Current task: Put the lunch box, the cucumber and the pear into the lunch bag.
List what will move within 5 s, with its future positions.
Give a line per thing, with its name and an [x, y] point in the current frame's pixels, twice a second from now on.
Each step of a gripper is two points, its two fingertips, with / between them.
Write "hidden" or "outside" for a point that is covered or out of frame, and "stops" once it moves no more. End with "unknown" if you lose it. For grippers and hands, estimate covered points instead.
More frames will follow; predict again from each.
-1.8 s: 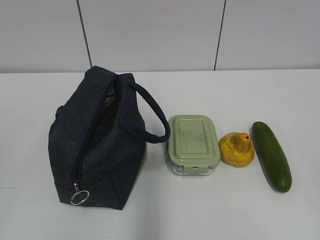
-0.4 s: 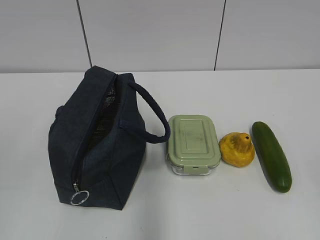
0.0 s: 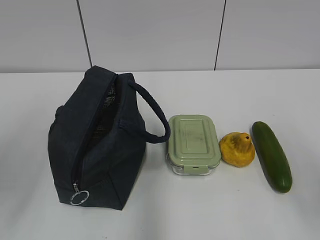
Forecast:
green cucumber: [272, 157] [272, 157] [272, 157] [272, 157] [272, 156] [271, 156] [269, 155] [269, 147] [274, 133] [283, 106] [231, 71]
robot's left gripper: outside [10, 80]/[23, 81] [16, 81]/[29, 83] [15, 76]/[28, 77] [14, 74]/[28, 75] [14, 73]/[27, 73] [14, 72]/[27, 73] [13, 73]/[26, 74] [21, 95]/[33, 96] [40, 125]/[55, 126] [68, 138]/[69, 138]
robot's right gripper: outside [307, 157]/outside [286, 147]/[303, 152] [286, 163]/[305, 164] [279, 164]/[301, 165] [272, 167]/[293, 166] [270, 175]/[290, 174] [270, 182]/[287, 181] [278, 162]/[294, 160] [285, 137]/[302, 135] [261, 127]/[277, 125]

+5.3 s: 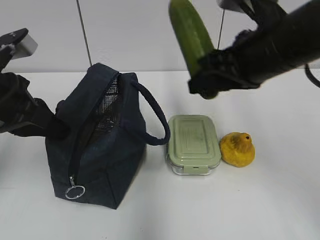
dark blue lunch bag: [99, 137] [99, 138] [101, 137] [105, 134] [108, 133] [108, 132] [107, 131] [103, 131] stops
green cucumber: [194, 48] [95, 51] [90, 97] [126, 114] [133, 116] [130, 116] [122, 130] [118, 132] stops
robot's left gripper: [67, 134]/[67, 134] [67, 129]/[67, 129] [67, 126]/[67, 126] [69, 123]/[69, 123] [69, 122]/[69, 122] [68, 122]/[68, 122] [68, 122]/[68, 122] stops
robot's right gripper: [199, 93]/[215, 92] [94, 93]/[114, 93] [91, 135]/[110, 132] [143, 156]/[159, 148] [147, 152]/[162, 144] [143, 151]/[160, 141] [130, 141]/[158, 123] [157, 96]/[184, 81] [234, 107]/[262, 97] [233, 136]/[255, 126] [235, 143]/[252, 134]

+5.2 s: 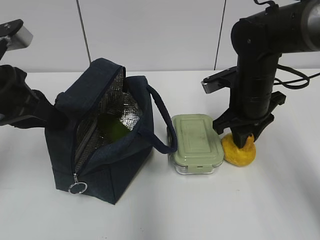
green cucumber: [117, 132] [116, 132] [115, 131] [114, 131] [113, 130] [111, 130] stops
yellow pear: [239, 149] [202, 101] [151, 80] [107, 124] [94, 152] [89, 152] stops
robot's right gripper: [238, 145]/[250, 138] [238, 90]/[245, 87] [147, 63]/[154, 60] [121, 114]/[131, 107] [137, 92]/[161, 83] [214, 116]/[233, 120] [216, 133]/[232, 137] [205, 129]/[220, 134] [203, 136]/[217, 141] [203, 136]/[216, 141] [202, 140]/[214, 146]

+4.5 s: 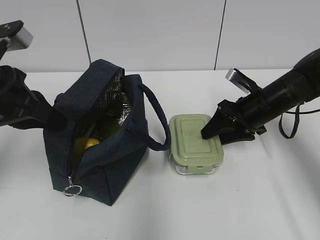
dark blue lunch bag: [99, 133] [99, 133] [99, 133] [99, 133] [99, 133] [99, 133] [107, 134] [106, 133] stops
green cucumber: [109, 130] [109, 130] [109, 130] [109, 130] [109, 130] [109, 130] [116, 136] hidden hidden hidden hidden
lunch box with green lid: [196, 144] [194, 146] [193, 144] [206, 101] [175, 79] [123, 71] [147, 110] [119, 117] [110, 123] [111, 125] [111, 125]
robot's right gripper: [203, 136]/[216, 141] [202, 140]/[214, 146] [204, 139]/[212, 142] [229, 100]/[236, 105] [189, 60]/[196, 66] [138, 60]/[148, 64] [159, 99]/[170, 100] [120, 106]/[132, 106] [108, 110]/[128, 111] [128, 105]/[149, 101] [144, 110]/[164, 104]

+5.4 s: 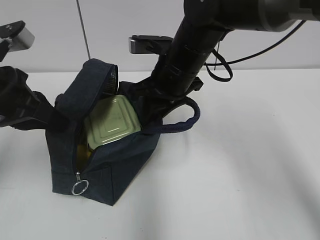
dark blue lunch bag: [105, 131] [119, 130] [133, 128] [139, 128] [140, 130] stops
yellow pear: [87, 155] [101, 150] [114, 145] [118, 143] hidden hidden hidden hidden hidden hidden hidden
lunch box with green lid: [111, 125] [127, 124] [143, 123] [148, 122] stops
robot's left gripper: [67, 125]/[67, 125] [73, 118]/[73, 118] [100, 112]/[100, 112] [98, 113]/[108, 114] [83, 89]/[97, 90] [67, 74]/[83, 76] [16, 81]/[36, 86] [32, 86]/[49, 96] [34, 86]/[51, 93] [37, 92]/[52, 98] [39, 99]/[52, 106]
robot's right gripper: [143, 119]/[156, 116] [154, 115]/[154, 115] [180, 116]/[180, 116] [173, 108]/[186, 104] [159, 95]/[181, 89] [169, 95]/[192, 88] [193, 109]/[215, 99] [194, 121]/[214, 111] [196, 132]/[211, 124] [180, 187]/[190, 174] [122, 216]/[132, 201]

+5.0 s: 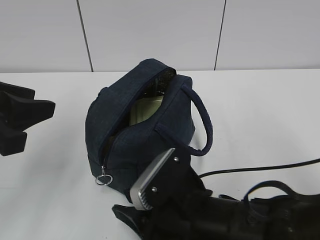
robot's left gripper: [39, 100]/[53, 108] [40, 102]/[52, 109] [40, 102]/[52, 109] [40, 102]/[52, 109] [40, 102]/[52, 109] [40, 102]/[52, 109] [40, 102]/[52, 109] [40, 102]/[52, 109] [41, 102]/[52, 109] [41, 102]/[52, 109] [53, 128]/[62, 135]
robot's right gripper: [118, 214]/[128, 199] [96, 214]/[114, 191] [94, 206]/[114, 186] [89, 197]/[109, 180] [91, 202]/[111, 184] [96, 199]/[114, 182] [98, 197]/[114, 183] [100, 195]/[113, 183] [104, 188]/[110, 182] [111, 184]/[111, 184] [112, 185]/[112, 185]

